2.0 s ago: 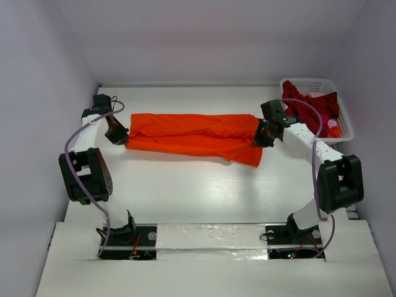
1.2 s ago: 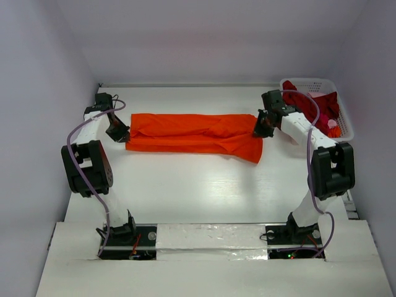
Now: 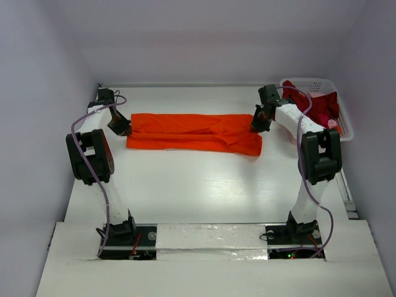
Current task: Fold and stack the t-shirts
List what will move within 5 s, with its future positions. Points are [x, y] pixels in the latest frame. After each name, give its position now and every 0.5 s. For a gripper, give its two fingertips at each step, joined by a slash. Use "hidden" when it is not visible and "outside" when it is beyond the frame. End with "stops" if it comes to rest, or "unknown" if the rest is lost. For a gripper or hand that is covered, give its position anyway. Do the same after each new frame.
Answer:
robot's left gripper: [130, 135]/[131, 134] [130, 134]/[131, 133] [131, 132]/[131, 132] [130, 132]/[131, 131] [129, 126]/[131, 124] [126, 126]/[132, 120] [126, 122]/[126, 121] [122, 137]/[130, 130] [124, 136]/[131, 130] [128, 133]/[134, 127] [127, 132]/[133, 128]
robot's right gripper: [254, 131]/[254, 131] [253, 128]/[253, 128] [251, 129]/[251, 129] [251, 125]/[251, 125] [244, 118]/[261, 125] [246, 116]/[260, 122] [244, 114]/[250, 116] [224, 120]/[232, 122] stops

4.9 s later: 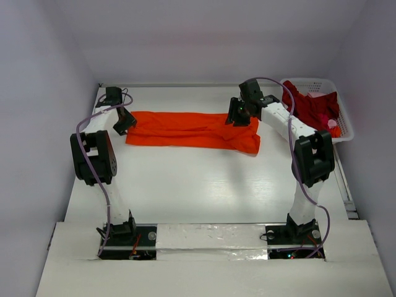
robot's left gripper: [127, 133]/[133, 127] [129, 131]/[130, 130] [130, 131]/[131, 131] [131, 123]/[131, 122] [131, 121]/[131, 121] [131, 123]/[131, 123] [130, 123]/[131, 122] [130, 115]/[131, 115] [127, 127]/[137, 118] [116, 123]/[125, 114] [138, 117]/[139, 116]
robot's right gripper: [225, 124]/[233, 125] [225, 123]/[232, 125] [225, 123]/[232, 125] [225, 124]/[232, 125] [225, 125]/[232, 126] [225, 125]/[232, 126] [225, 125]/[232, 126] [225, 125]/[232, 126] [224, 125]/[231, 126] [224, 121]/[235, 123] [224, 119]/[224, 119]

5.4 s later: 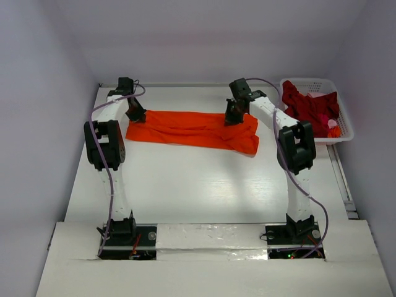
orange t-shirt: [195, 129] [195, 129] [195, 129] [195, 129] [195, 129] [195, 130] [197, 131] [201, 136] [207, 145] [212, 159] [223, 179]
robot's left gripper: [144, 122]/[145, 121] [143, 122]/[144, 122] [144, 124]/[145, 124] [145, 124]/[146, 124] [146, 127]/[146, 127] [146, 129]/[147, 128] [148, 133]/[149, 133] [154, 143]/[154, 143] [166, 165]/[167, 165] [181, 191]/[182, 191] [206, 223]/[207, 223]
robot's right gripper: [225, 125]/[225, 125] [226, 135]/[226, 135] [223, 131]/[223, 131] [225, 127]/[225, 127] [226, 136]/[226, 136] [226, 135]/[226, 135] [230, 129]/[230, 129] [230, 127]/[230, 127] [231, 112]/[231, 112] [239, 103]/[239, 103] [245, 114]/[245, 114]

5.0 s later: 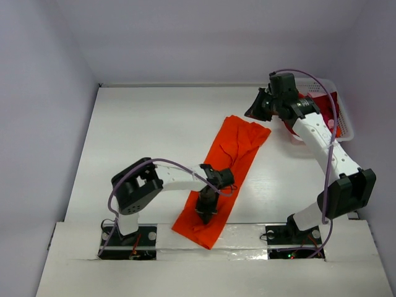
orange t-shirt: [223, 179] [223, 183] [223, 183] [223, 183] [223, 183] [223, 183] [223, 183] [223, 182] [222, 177] [216, 167] [211, 159]
robot's left gripper: [206, 223]/[207, 223] [224, 214]/[225, 214] [212, 183]/[213, 183] [226, 137]/[227, 137] [227, 120]/[228, 120] [235, 117]/[236, 117] [233, 128]/[234, 128] [235, 135]/[236, 135] [229, 129]/[229, 129] [213, 120]/[214, 120] [200, 113]/[201, 112]
robot's right gripper: [245, 114]/[245, 114] [246, 117]/[246, 117] [247, 113]/[247, 113] [255, 113]/[255, 113] [258, 116]/[258, 116] [255, 119]/[255, 119] stops

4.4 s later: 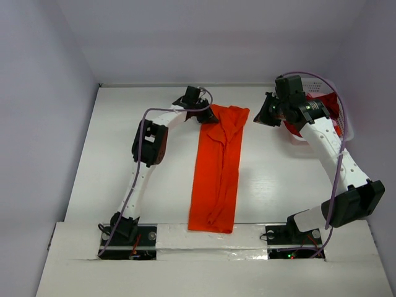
orange t-shirt: [217, 168] [212, 161] stops
robot's left gripper: [216, 122]/[217, 121] [200, 113]/[201, 113] [203, 113]/[204, 113] [207, 114]/[208, 114] [206, 114]/[210, 111] [201, 106]/[207, 100] [179, 125]/[190, 120] [168, 158]/[187, 154] [169, 160]/[184, 154] [168, 200]/[182, 195] [186, 216]/[200, 212]
robot's right gripper: [254, 120]/[254, 120] [254, 120]/[254, 120] [252, 123]/[252, 123] [252, 130]/[252, 130] [253, 131]/[253, 131] [250, 135]/[250, 135] [243, 138]/[260, 143] [243, 160]/[258, 164] [248, 151]/[263, 154] [249, 190]/[265, 193] [231, 207]/[247, 207]

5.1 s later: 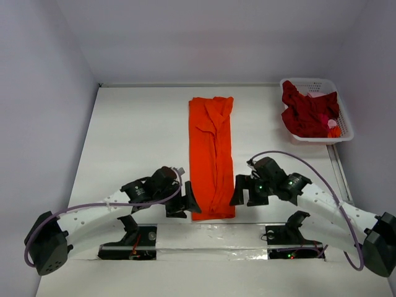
robot's left gripper: [187, 216]/[200, 212] [185, 221]/[199, 216] [188, 218]/[201, 213] [190, 218]/[201, 213] [192, 218]/[202, 214] [194, 218]/[203, 214] [190, 219]/[199, 215] [192, 219]/[201, 215] [193, 219]/[200, 215] stops
robot's right gripper: [229, 205]/[246, 205] [223, 212]/[240, 211] [223, 211]/[239, 212] [222, 210]/[237, 211] [223, 210]/[236, 211] [222, 210]/[234, 211] [223, 210]/[234, 211] [223, 213]/[234, 213] [226, 213]/[231, 214] [227, 214]/[230, 214] [229, 215]/[229, 215]

